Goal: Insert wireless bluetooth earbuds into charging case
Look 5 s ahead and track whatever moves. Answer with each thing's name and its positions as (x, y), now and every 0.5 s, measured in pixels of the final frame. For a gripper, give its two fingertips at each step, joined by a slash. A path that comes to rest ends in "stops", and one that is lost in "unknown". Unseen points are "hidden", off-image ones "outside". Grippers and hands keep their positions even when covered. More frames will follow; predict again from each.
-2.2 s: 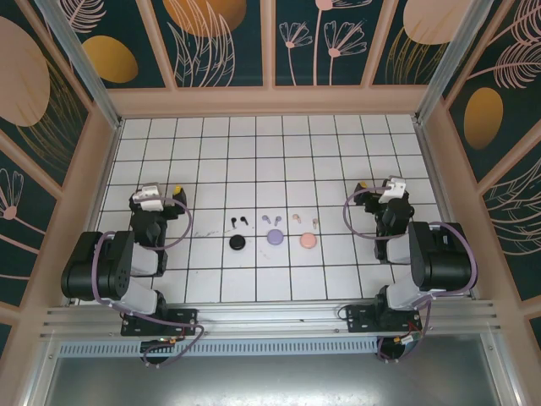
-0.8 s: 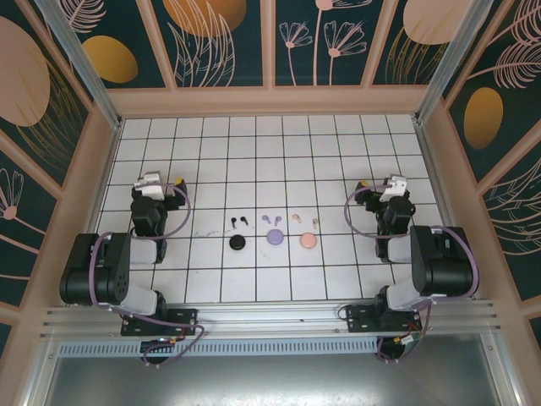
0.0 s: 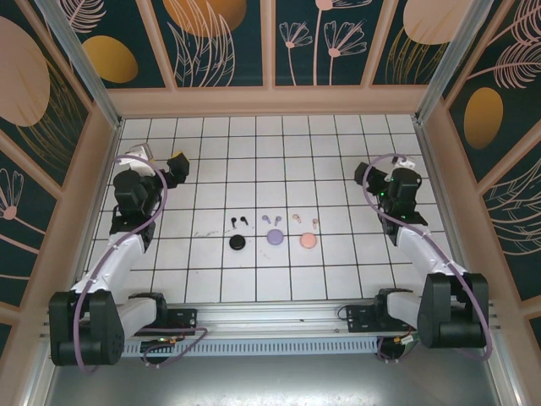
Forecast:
pink round charging case: (308, 240) (308, 240) (308, 240) (308, 240) (308, 240) (308, 240) (308, 240) (308, 240) hidden (288, 182) (277, 168)
robot's left gripper: (154, 156)/(180, 151) (173, 169)/(195, 161) (190, 174)/(213, 165) (212, 173)/(237, 167) (214, 172)/(239, 166) (214, 171)/(240, 166) (209, 168)/(235, 161) (203, 166)/(228, 157) (214, 162)/(236, 156) (224, 173)/(241, 173) (236, 173)/(247, 173)
robot's right gripper: (363, 163)/(390, 172) (306, 187)/(330, 189) (299, 225)/(324, 227) (298, 236)/(320, 236) (297, 240)/(317, 238) (296, 238)/(313, 236) (298, 238)/(311, 236) (295, 232)/(308, 232) (287, 208)/(300, 209) (283, 169)/(294, 174) (271, 159)/(279, 167)

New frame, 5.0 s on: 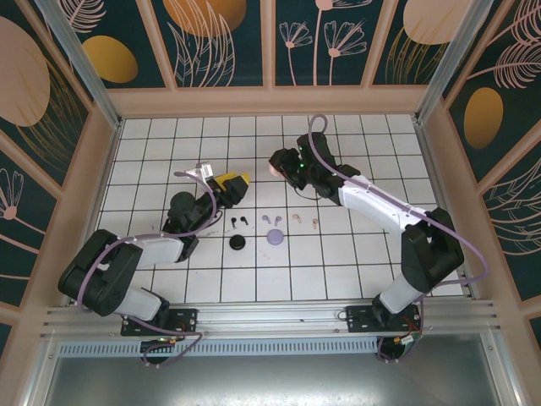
pink round charging case: (277, 168) (272, 167) (266, 167) (258, 167) (256, 167) (256, 167) (256, 167) (262, 168) (274, 175) (284, 182) (284, 184)
robot's left gripper: (236, 173)/(247, 173) (240, 171)/(250, 173) (248, 176)/(256, 177) (253, 172)/(260, 173) (256, 170)/(262, 170) (257, 168)/(260, 169) (258, 167)/(260, 168) (261, 170)/(263, 171) (280, 172)/(282, 175) (285, 184)/(286, 187) (285, 186)/(286, 188)
robot's right gripper: (271, 159)/(279, 167) (267, 159)/(275, 167) (259, 156)/(267, 165) (252, 159)/(260, 167) (250, 160)/(258, 168) (250, 159)/(259, 168) (249, 157)/(260, 169) (287, 142)/(302, 156) (296, 187)/(312, 180) (291, 190)/(303, 181) (288, 186)/(299, 178)

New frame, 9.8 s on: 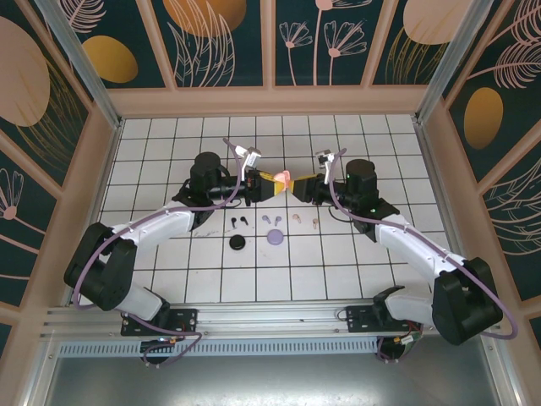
pink round charging case: (282, 179) (282, 178) (281, 177) (282, 176) (286, 178) (287, 175) (280, 175) (280, 175) (281, 178) (263, 170) (242, 167)
robot's left gripper: (283, 182)/(284, 184) (283, 181)/(285, 184) (282, 180)/(284, 183) (277, 174)/(284, 182) (273, 145)/(284, 161) (278, 169)/(283, 179) (279, 176)/(283, 185) (280, 179)/(281, 183) (280, 182)/(282, 186) (264, 172)/(267, 176) (244, 168)/(248, 173)
robot's right gripper: (289, 182)/(296, 178) (286, 181)/(292, 177) (285, 178)/(285, 178) (287, 175)/(287, 175) (292, 174)/(292, 174) (292, 171)/(292, 170) (284, 172)/(285, 172) (284, 172)/(284, 172) (295, 162)/(307, 154) (309, 187)/(324, 186) (299, 207)/(313, 205)

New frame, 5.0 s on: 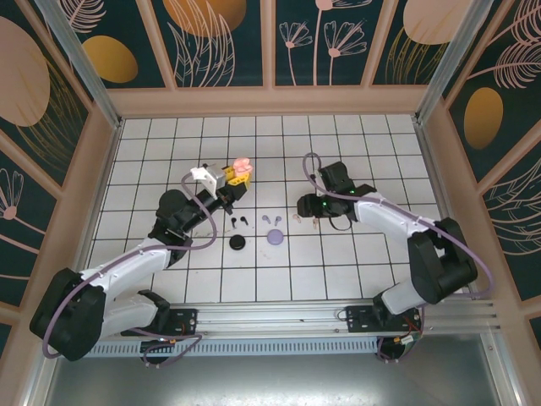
pink earbud: (297, 218) (297, 218) hidden hidden hidden hidden hidden hidden hidden hidden (256, 162)
robot's right gripper: (299, 207)/(313, 205) (289, 210)/(300, 206) (288, 213)/(299, 209) (289, 214)/(299, 211) (288, 216)/(297, 212) (290, 216)/(297, 212) (291, 215)/(295, 213) (292, 204)/(295, 202) (282, 167)/(285, 165) (267, 158)/(270, 155) (256, 157)/(260, 155)

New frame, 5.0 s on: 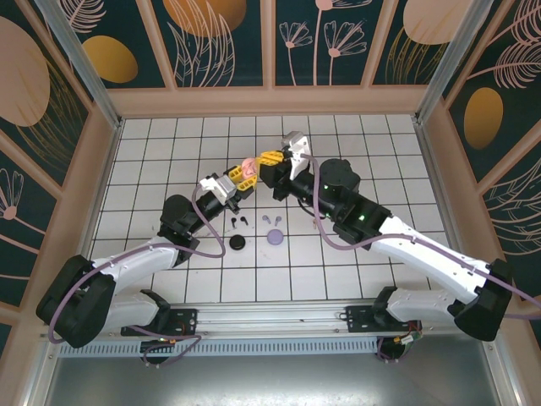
pink earbud: (256, 162) (250, 165) (249, 165) (248, 165) (247, 166) hidden (247, 167) (247, 164) (246, 169) (245, 176) (244, 176)
robot's right gripper: (257, 157)/(261, 154) (250, 161)/(253, 159) (250, 161)/(253, 159) (248, 161)/(250, 159) (249, 159)/(251, 158) (246, 164)/(248, 162) (239, 171)/(249, 161) (261, 154)/(280, 142) (303, 164)/(323, 164) (312, 206)/(328, 210) (311, 217)/(324, 220)

